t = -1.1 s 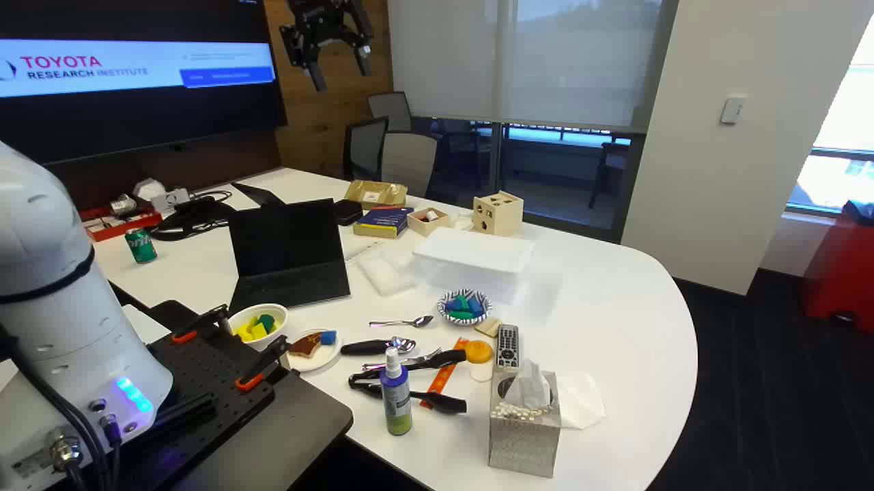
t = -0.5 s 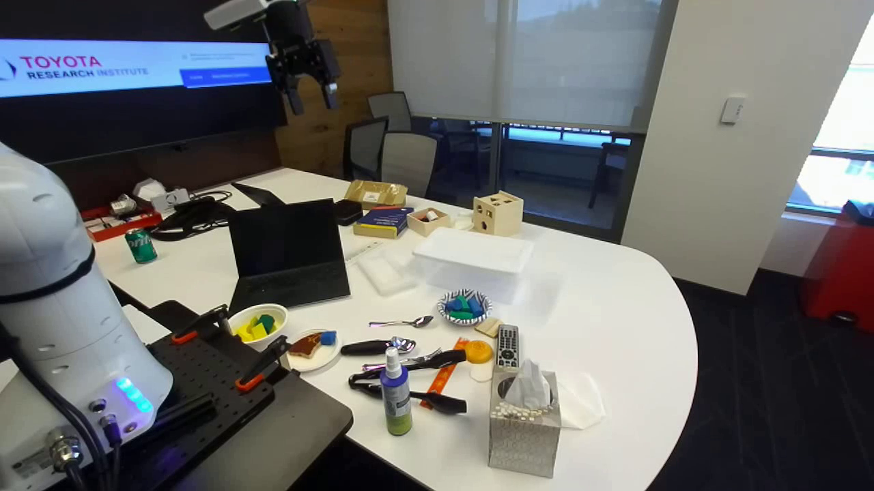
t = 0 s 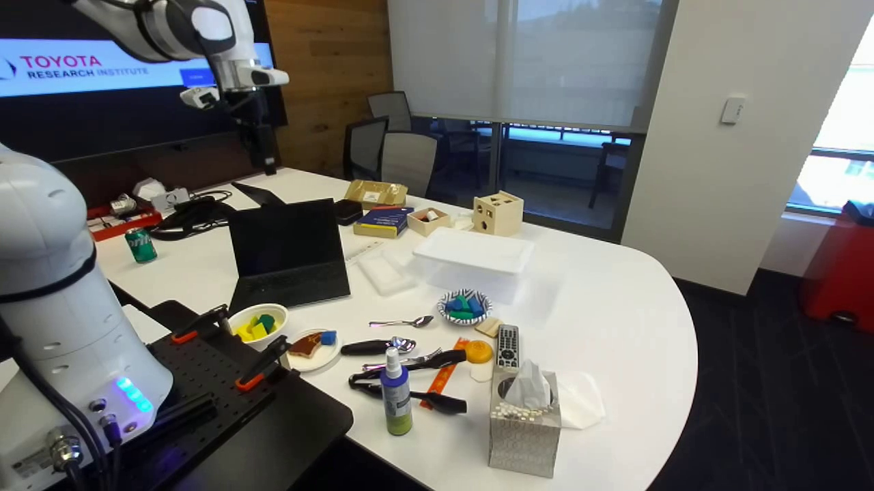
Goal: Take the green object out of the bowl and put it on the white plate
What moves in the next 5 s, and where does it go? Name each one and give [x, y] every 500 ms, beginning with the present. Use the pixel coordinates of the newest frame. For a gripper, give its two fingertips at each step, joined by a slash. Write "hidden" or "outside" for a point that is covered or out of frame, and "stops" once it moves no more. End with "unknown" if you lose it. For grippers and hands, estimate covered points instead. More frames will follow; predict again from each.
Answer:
gripper: [273, 173]/[260, 166] [262, 239]/[259, 222] [254, 274]/[258, 253] [238, 302]/[253, 281] [244, 311]/[262, 293] [250, 312]/[267, 294] [248, 319]/[266, 302] [252, 322]/[271, 306] [254, 325]/[271, 310] [257, 325]/[267, 317] [255, 319]/[264, 310]

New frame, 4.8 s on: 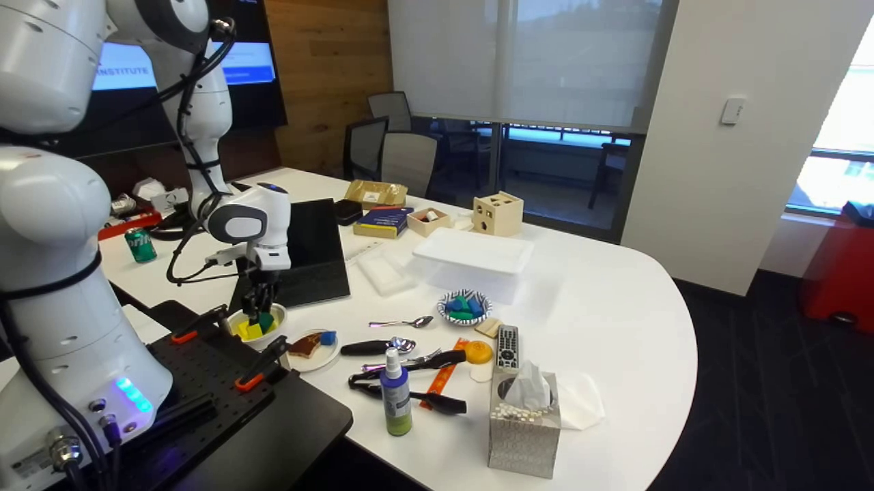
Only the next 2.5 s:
green block: [265, 322] [269, 308] [310, 312] [310, 320] [317, 334] [322, 347]
gripper: [257, 324]/[266, 316] [262, 309]/[270, 301] [309, 313]/[316, 305] [305, 320]/[312, 311] [310, 335]/[317, 327] [311, 344]/[321, 332]

